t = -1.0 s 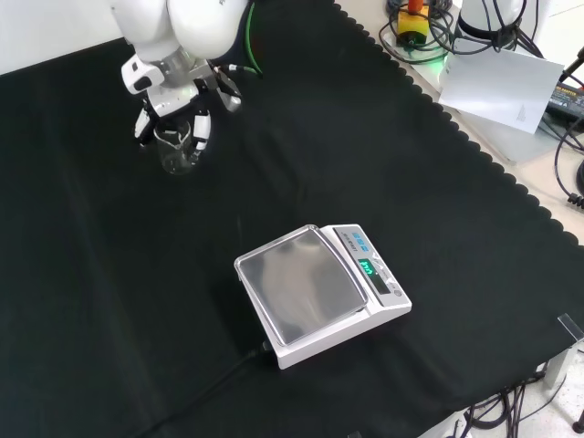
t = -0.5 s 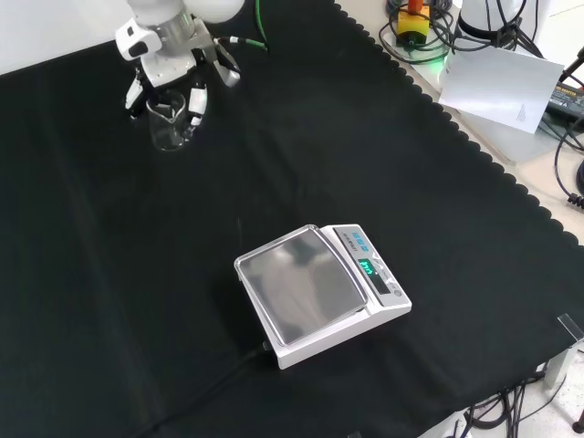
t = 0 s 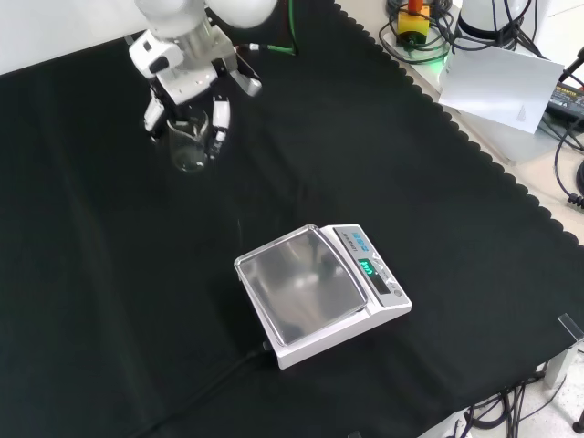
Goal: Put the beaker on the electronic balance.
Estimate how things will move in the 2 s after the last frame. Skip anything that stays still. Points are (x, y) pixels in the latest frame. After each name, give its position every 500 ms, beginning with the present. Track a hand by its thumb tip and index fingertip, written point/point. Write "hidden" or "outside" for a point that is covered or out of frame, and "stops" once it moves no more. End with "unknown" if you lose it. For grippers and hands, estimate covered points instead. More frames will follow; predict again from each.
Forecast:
clear glass beaker: (189, 142) (241, 201) (295, 244) (303, 252) (301, 254)
white five-fingered robot hand: (213, 154)/(157, 138) (272, 210)/(214, 210) (323, 246)/(273, 260) (333, 254)/(283, 270) (339, 244)/(261, 272)

